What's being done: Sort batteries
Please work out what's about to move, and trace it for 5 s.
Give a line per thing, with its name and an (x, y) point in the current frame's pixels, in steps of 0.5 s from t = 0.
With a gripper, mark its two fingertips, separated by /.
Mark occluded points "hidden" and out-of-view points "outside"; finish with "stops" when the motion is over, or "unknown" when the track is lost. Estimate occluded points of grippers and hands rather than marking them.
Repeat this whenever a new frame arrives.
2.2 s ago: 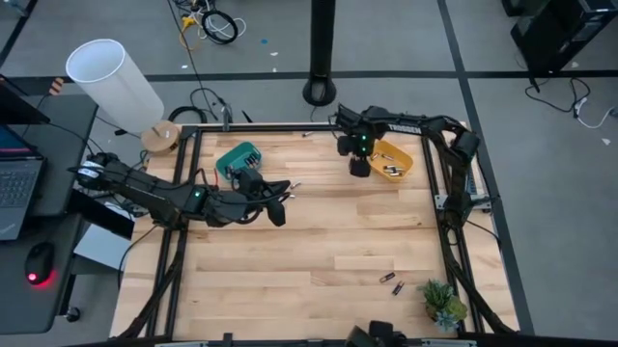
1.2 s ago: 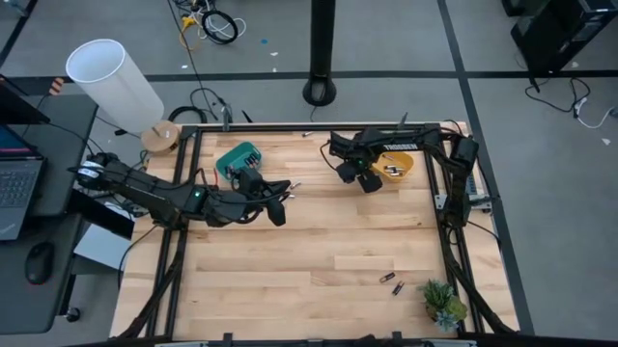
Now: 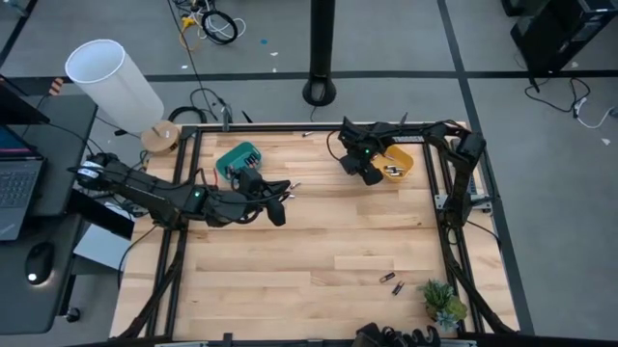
robot's left gripper: (290, 182)/(290, 182) (290, 182)/(290, 182) (290, 182)/(290, 182) (290, 182)/(290, 182) (290, 183)/(291, 183) (292, 186)/(292, 186) (288, 196)/(288, 196) (292, 179)/(300, 186) (291, 167)/(300, 173) (294, 167)/(303, 173) (296, 167)/(302, 171)
robot's right gripper: (359, 174)/(354, 166) (358, 175)/(355, 169) (360, 176)/(359, 169) (358, 176)/(357, 174) (351, 179)/(350, 177) (356, 174)/(356, 172) (314, 171)/(313, 169) (293, 169)/(292, 166) (290, 172)/(289, 169) (288, 171)/(286, 168) (290, 176)/(289, 173)

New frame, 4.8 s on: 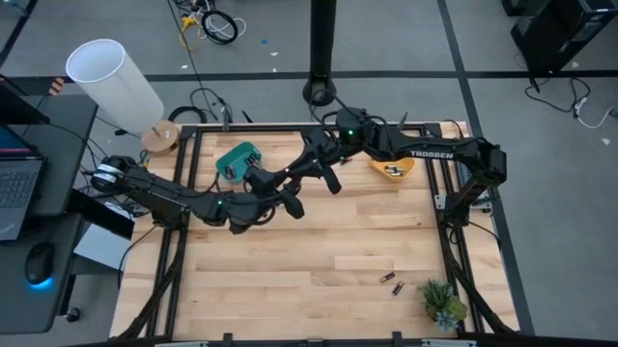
dark battery: (286, 172) (287, 172) hidden hidden hidden hidden hidden (238, 171) stops
robot's left gripper: (295, 167)/(303, 173) (296, 166)/(299, 168) (277, 165)/(280, 166) (235, 160)/(239, 160) (242, 162)/(251, 164) (266, 202)/(271, 209) (251, 212)/(254, 215) (256, 218)/(259, 220) stops
robot's right gripper: (289, 174)/(287, 171) (291, 179)/(288, 173) (304, 148)/(303, 139) (302, 183)/(300, 174) (310, 207)/(307, 197) (318, 218)/(319, 211) (315, 215)/(317, 207) (288, 197)/(290, 189) (284, 202)/(285, 194) (285, 203)/(287, 196) (291, 203)/(292, 202)

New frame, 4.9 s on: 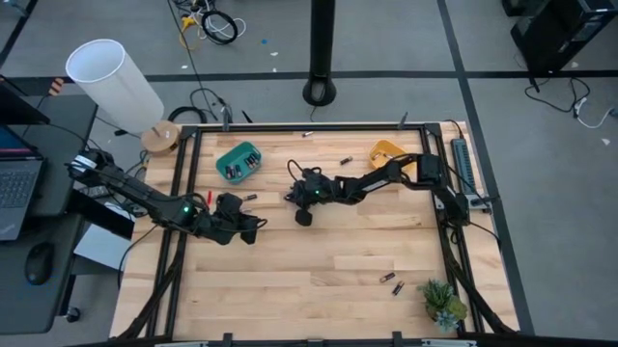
robot's left gripper: (258, 218)/(261, 220) (258, 210)/(261, 213) (257, 205)/(260, 207) (257, 204)/(260, 207) (257, 204)/(260, 207) (254, 217)/(257, 221) (259, 216)/(263, 223) (262, 214)/(266, 219) stops
robot's right gripper: (289, 204)/(289, 202) (310, 192)/(310, 190) (364, 163)/(365, 161) (387, 153)/(391, 149) (358, 156)/(361, 151) (309, 176)/(311, 171) (309, 187)/(310, 181) (305, 192)/(307, 184) (296, 189)/(296, 180) (298, 192)/(297, 184) (301, 194)/(301, 194)

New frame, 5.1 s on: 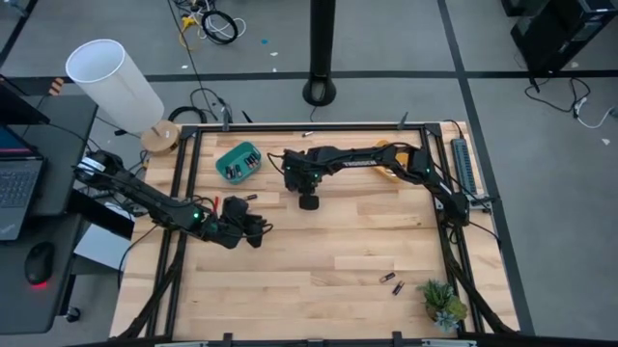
slim silver battery: hidden (295, 181) hidden hidden hidden (271, 140) hidden hidden hidden (290, 147) (290, 149)
robot's left gripper: (263, 217)/(267, 221) (262, 218)/(267, 222) (266, 217)/(270, 220) (268, 176)/(272, 178) (265, 140)/(269, 141) (270, 131)/(276, 136) (266, 131)/(273, 135) (271, 142)/(276, 146) (276, 144)/(281, 147) (290, 141)/(297, 144) (289, 147)/(294, 150)
robot's right gripper: (302, 194)/(301, 193) (303, 183)/(303, 183) (287, 161)/(288, 159) (290, 143)/(290, 142) (308, 128)/(309, 126) (307, 134)/(307, 133) stops

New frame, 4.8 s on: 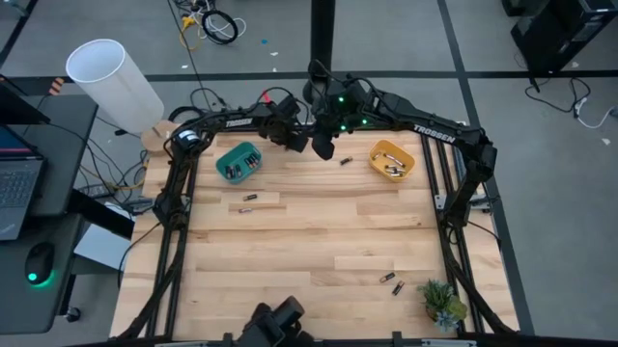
slim silver battery: (290, 147) (290, 150) (291, 159) (295, 183) (295, 216) (294, 238) (290, 241) (291, 240) (296, 227) (306, 197) hidden
robot's left gripper: (289, 146)/(295, 149) (291, 152)/(292, 152) (289, 148)/(290, 148) (288, 150)/(289, 150) (269, 212)/(269, 213) (260, 232)/(261, 233) (258, 239)/(259, 240) (258, 241)/(258, 241) (260, 233)/(261, 234) (262, 212)/(263, 213) (263, 202)/(264, 203)
robot's right gripper: (303, 135)/(303, 135) (303, 136)/(303, 135) (307, 135)/(307, 134) (318, 134)/(318, 134) (312, 218)/(312, 211) (294, 248)/(293, 235) (296, 249)/(295, 243) (296, 245)/(296, 244) (301, 230)/(300, 228) (308, 200)/(308, 198) (361, 168)/(362, 166)

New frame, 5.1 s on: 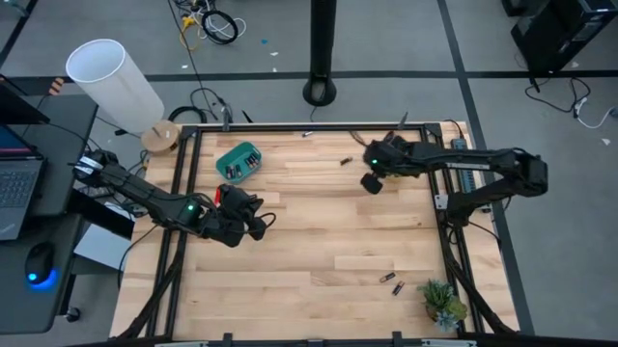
small silver battery: hidden hidden hidden hidden hidden hidden hidden (242, 214) hidden hidden (255, 231)
robot's left gripper: (263, 200)/(264, 201) (264, 195)/(265, 196) (266, 192)/(267, 192) (273, 197)/(278, 202) (256, 212)/(260, 217) (249, 211)/(252, 216) (246, 209)/(248, 215) (248, 212)/(248, 215) (259, 208)/(260, 209) (261, 204)/(261, 204) (247, 223)/(248, 223)
robot's right gripper: (372, 165)/(373, 164) (388, 167)/(394, 163) (372, 156)/(377, 152) (342, 167)/(345, 163) (316, 191)/(318, 186) (311, 192)/(313, 187) (311, 192)/(313, 187) (311, 192)/(313, 188) (312, 193)/(313, 188) (316, 207)/(317, 201) (295, 234)/(294, 222)

